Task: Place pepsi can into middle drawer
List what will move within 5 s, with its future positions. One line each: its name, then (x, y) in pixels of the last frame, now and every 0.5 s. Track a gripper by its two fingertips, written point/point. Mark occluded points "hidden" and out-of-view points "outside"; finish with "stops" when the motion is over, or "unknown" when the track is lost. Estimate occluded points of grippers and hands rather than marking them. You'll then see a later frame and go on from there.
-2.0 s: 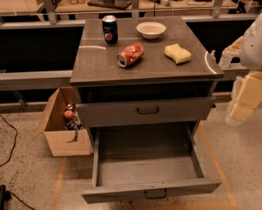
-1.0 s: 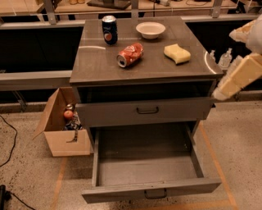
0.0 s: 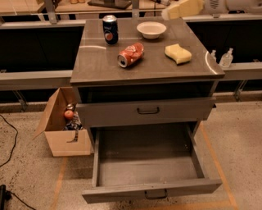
robot gripper with yellow fingers: (163, 15)/(172, 1) (135, 9)/(143, 0) (121, 6)/(128, 0) (116, 18)/(122, 11) (110, 29)/(116, 19) (105, 35)/(111, 25) (102, 36)/(108, 26) (99, 34)/(104, 24) (98, 33)/(103, 24) stops

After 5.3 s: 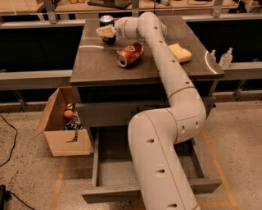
blue Pepsi can: (108, 30) (108, 28) (116, 19) (124, 13) (136, 0) hidden hidden (158, 0) (156, 0) (153, 12) (152, 30)
robot gripper with yellow fingers: (97, 31)/(102, 23) (100, 28)/(103, 22) (109, 17)/(112, 11) (116, 10)/(119, 4) (127, 0)/(131, 0) outside outside outside outside (144, 7)/(147, 5) (142, 28)/(146, 21)

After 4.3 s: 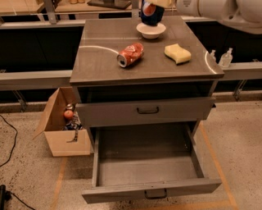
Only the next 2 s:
blue Pepsi can: (154, 6) (153, 24) (151, 35) (150, 43) (150, 48)
robot gripper with yellow fingers: (145, 0)/(147, 0) (143, 21)/(146, 16) (142, 34)/(145, 27) (142, 42)/(144, 35) (141, 47)/(144, 39)

